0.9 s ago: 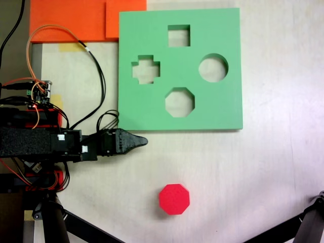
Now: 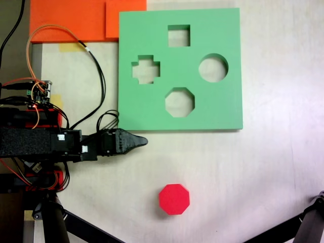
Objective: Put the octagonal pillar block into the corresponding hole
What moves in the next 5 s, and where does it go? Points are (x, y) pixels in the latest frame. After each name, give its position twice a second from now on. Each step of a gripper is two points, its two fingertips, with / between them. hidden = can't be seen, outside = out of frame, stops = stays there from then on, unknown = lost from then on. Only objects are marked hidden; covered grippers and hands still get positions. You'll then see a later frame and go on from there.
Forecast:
red octagonal pillar block: (174, 199) (174, 199) (174, 199) (174, 199) (174, 199) (174, 199) (175, 198) (176, 191) (177, 154) (179, 120) (177, 101)
black robot gripper: (147, 141)/(146, 142) (156, 159)/(155, 155) (165, 176)/(164, 167) (171, 207)/(171, 181) (174, 227)/(175, 186) (174, 225)/(175, 185) (174, 218)/(175, 185) (173, 204)/(175, 177) (172, 165)/(174, 138) (172, 130)/(173, 104) (172, 110)/(173, 85)

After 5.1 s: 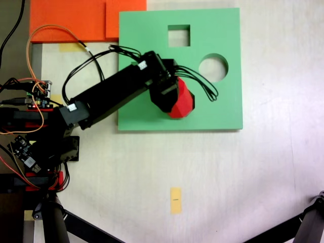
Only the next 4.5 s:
black robot gripper: (172, 106)/(173, 81) (172, 105)/(173, 79) (174, 106)/(175, 80) (174, 107)/(176, 81) (176, 108)/(177, 82) (179, 117)/(178, 85) (177, 126)/(175, 93) (167, 132)/(165, 112) (156, 137)/(155, 130) (150, 141)/(148, 141)

